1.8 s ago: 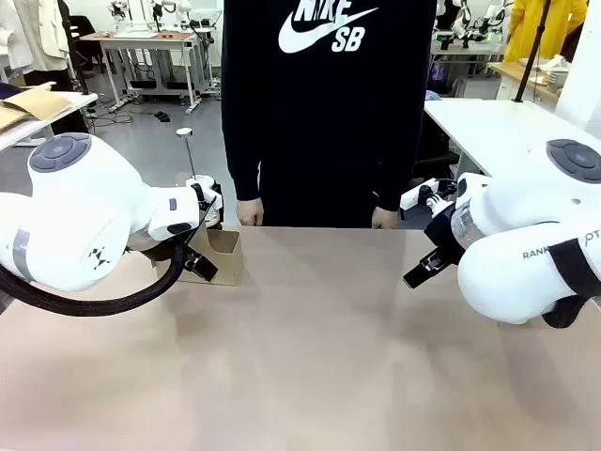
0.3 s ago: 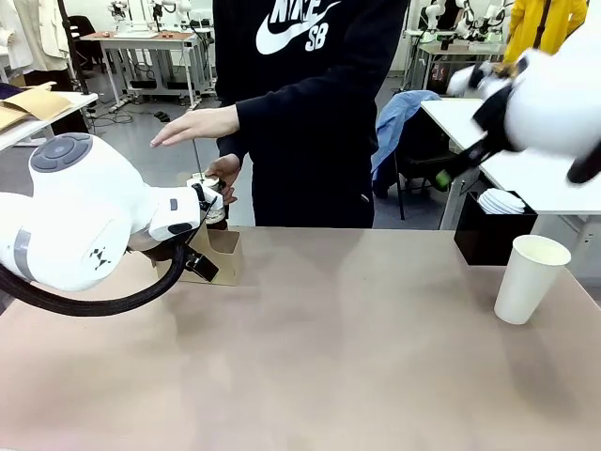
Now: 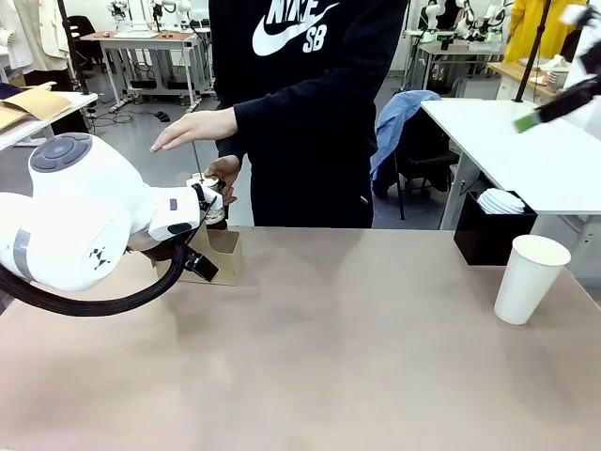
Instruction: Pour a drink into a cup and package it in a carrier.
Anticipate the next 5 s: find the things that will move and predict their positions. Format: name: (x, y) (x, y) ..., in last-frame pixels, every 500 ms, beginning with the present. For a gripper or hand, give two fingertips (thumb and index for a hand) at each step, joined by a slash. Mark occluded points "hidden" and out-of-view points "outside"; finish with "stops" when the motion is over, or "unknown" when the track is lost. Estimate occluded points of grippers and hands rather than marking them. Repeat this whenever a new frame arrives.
glass French press: (207, 204) (207, 204) (207, 204) (207, 204) (207, 204) (207, 202) (203, 167) (197, 119) (198, 112) (206, 119) (230, 118)
hand on the left: (206, 174)/(222, 191) (206, 174)/(222, 191) (206, 174)/(222, 192) (208, 176)/(223, 192) (208, 176)/(223, 192) (208, 176)/(223, 191) (205, 139)/(219, 150) (196, 90)/(209, 102) (197, 81)/(209, 95) (201, 87)/(212, 100) (218, 85)/(220, 100)
hand on the right: (175, 138)/(151, 150) (180, 154)/(155, 163) (182, 165)/(157, 175) (184, 179)/(158, 188) (186, 179)/(160, 187) (191, 176)/(168, 184) (190, 134)/(170, 139) (186, 77)/(164, 77) (186, 66)/(165, 67) (194, 74)/(173, 74) (227, 72)/(208, 69)
robot's right gripper: (539, 118)/(520, 127) outside (591, 225)/(599, 244) outside (563, 244)/(571, 266) (547, 258)/(556, 282) (534, 267)/(547, 292) (518, 273)/(533, 298) (506, 273)/(522, 298) (497, 274)/(510, 295) (496, 275)/(509, 294)

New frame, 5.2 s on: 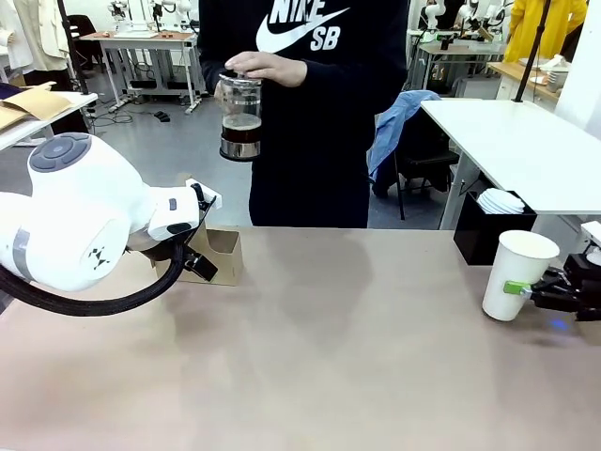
white paper cup: (517, 275) (475, 228) (401, 194) (377, 201) (368, 207) stops
glass French press: (241, 116) (264, 107) (278, 105) (288, 113) (304, 124) (328, 139) (334, 146) (335, 150) stops
hand on the left: (226, 83)/(224, 100) (248, 75)/(247, 94) (264, 71)/(261, 93) (276, 77)/(272, 99) (292, 86)/(286, 108) (319, 103)/(311, 121) (333, 109)/(326, 126) (344, 112)/(339, 128) (352, 111)/(345, 126) (356, 114)/(347, 128) (353, 118)/(340, 129)
hand on the right: (243, 70)/(225, 65) (273, 62)/(255, 53) (289, 61)/(273, 51) (300, 70)/(286, 63) (315, 81)/(302, 75) (337, 93)/(325, 92) (345, 106)/(350, 112) (350, 116)/(372, 130) (356, 117)/(378, 134) (359, 116)/(379, 137) (360, 109)/(375, 134)
robot's right gripper: (495, 270)/(506, 289) (459, 223)/(456, 235) (387, 188)/(376, 196) (360, 197)/(347, 206) stops

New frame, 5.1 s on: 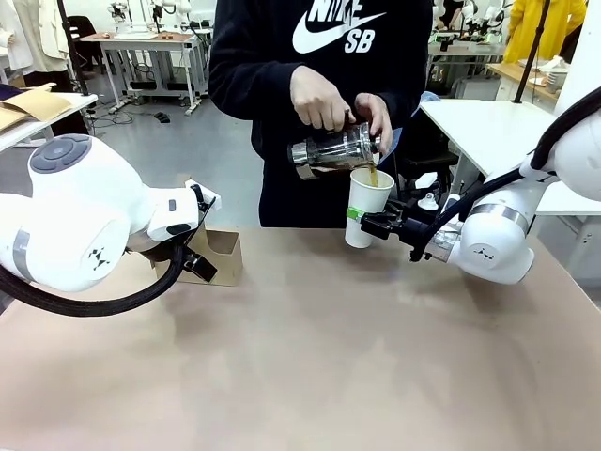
glass French press: (335, 151) (337, 161) (269, 178) (201, 196) (183, 204) stops
hand on the left: (353, 118)/(339, 130) (321, 124)/(319, 142) (264, 146)/(266, 161) (206, 168)/(213, 179) (204, 190)/(209, 199) (226, 214)/(223, 221) (259, 222)/(253, 228) (281, 223)/(276, 229) (311, 210)/(306, 229) (351, 188)/(346, 230) (352, 190)/(347, 231)
hand on the right: (360, 107)/(374, 133) (333, 97)/(342, 108) (269, 119)/(266, 135) (204, 140)/(190, 162) (245, 158)/(235, 176) (341, 174)/(345, 186) (422, 173)/(445, 174) (481, 175)/(503, 184) (445, 170)/(454, 190) (368, 157)/(365, 178) (359, 166)/(361, 188)

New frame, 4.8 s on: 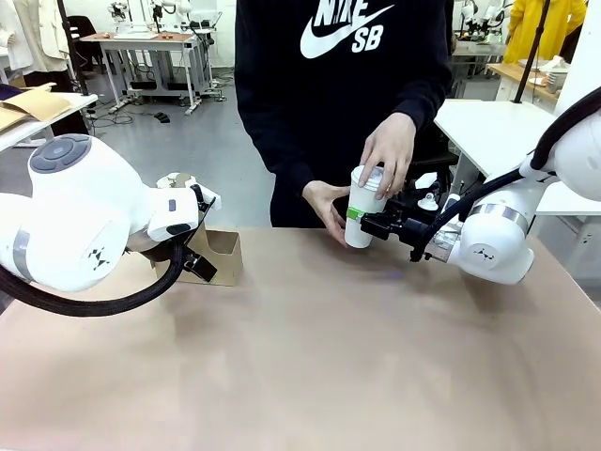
glass French press: (181, 206) (181, 206) (181, 206) (181, 206) (181, 206) (181, 206) (206, 200) (293, 182) (396, 160) (441, 141) (455, 121)
hand on the left: (352, 189)/(347, 231) (352, 191)/(347, 230) (353, 191)/(347, 230) (312, 195)/(318, 212) (224, 206)/(229, 216) (191, 174)/(195, 184) (213, 172)/(221, 184) (288, 156)/(290, 171) (382, 138)/(382, 155) (426, 122)/(429, 137) (440, 102)/(445, 117)
hand on the right: (362, 163)/(361, 185) (354, 170)/(362, 193) (350, 176)/(361, 194) (378, 156)/(388, 179) outside outside outside (382, 172)/(388, 181) outside outside outside

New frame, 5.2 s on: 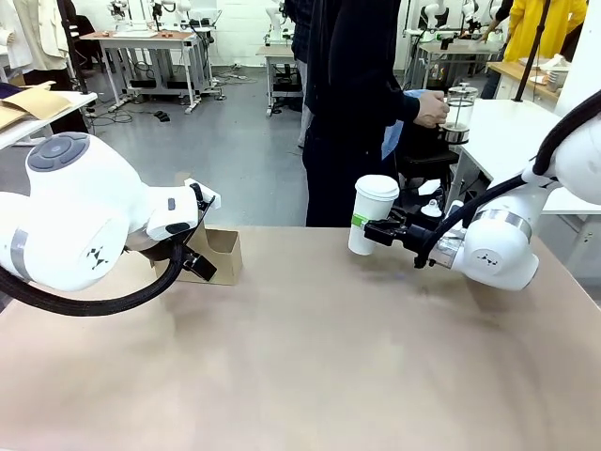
white paper cup: (372, 215) (392, 182) (406, 131) (431, 63) (436, 54) stops
glass French press: (457, 114) (478, 105) (505, 107) (519, 111) (529, 115) stops
white plastic cup lid: (377, 187) (397, 149) (410, 94) (441, 16) (447, 2) stops
hand on the left: (444, 95)/(448, 109) (471, 88)/(471, 101) outside (515, 98)/(516, 111) (520, 101)/(521, 113) (523, 105)/(521, 119) outside outside outside outside outside
robot's left gripper: (215, 281)/(184, 259) (215, 280)/(184, 259) (215, 280)/(184, 259) (215, 280)/(184, 259) (215, 280)/(184, 259) (215, 280)/(184, 259) (212, 258)/(178, 237) (208, 187)/(159, 172) (211, 168)/(164, 162) (200, 188)/(171, 185) (203, 194)/(182, 192)
robot's right gripper: (364, 209)/(351, 218) (383, 174)/(372, 185) (396, 123)/(390, 134) (424, 46)/(419, 54) stops

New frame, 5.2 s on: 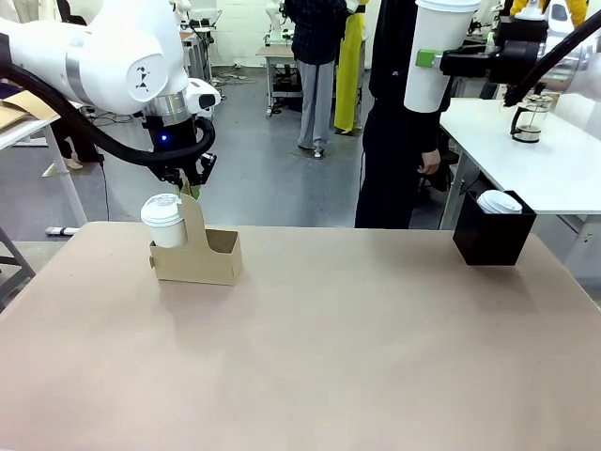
white paper cup: (438, 52) (438, 52) (438, 52) (438, 52) (438, 52) (438, 52) (438, 52) (440, 61) (437, 105) (400, 150) (386, 175)
white plastic cup lid: (449, 1) (449, 1) (449, 1) (449, 1) (449, 1) (449, 1) (450, 1) (454, 11) (458, 60) (418, 108) (401, 133)
brown cardboard cup carrier: (195, 248) (195, 248) (192, 246) (260, 255) (314, 296) (325, 311) stops
white lidded paper cup: (169, 232) (168, 231) (167, 226) (231, 231) (284, 276) (295, 290) stops
hand on the left: outside outside outside outside (409, 171)/(417, 176) (393, 163)/(390, 169) outside outside outside (268, 161)/(265, 167) (267, 167)/(264, 173)
hand on the right: (419, 170)/(428, 173) (419, 170)/(428, 173) (419, 171)/(428, 174) (419, 172)/(428, 175) outside (417, 143)/(420, 153) (415, 148)/(416, 158) (404, 153)/(403, 162) (364, 154)/(366, 162) (359, 160)/(359, 167) (353, 176)/(354, 184)
robot's left gripper: (202, 198)/(189, 197) (195, 198)/(194, 197) (196, 196)/(195, 195) (260, 186)/(258, 186) (324, 239)/(323, 239) (333, 258)/(331, 258) (343, 256)/(323, 257) (361, 233)/(329, 234) (331, 205)/(281, 195) (199, 234)/(172, 208) (194, 241)/(168, 214)
robot's right gripper: (422, 48)/(418, 56) (422, 48)/(418, 56) (422, 48)/(418, 56) (422, 48)/(419, 55) (422, 48)/(419, 55) (422, 48)/(419, 55) (422, 48)/(419, 55) (424, 52)/(425, 60) (417, 100)/(425, 117) (365, 152)/(379, 173) (360, 166)/(376, 186)

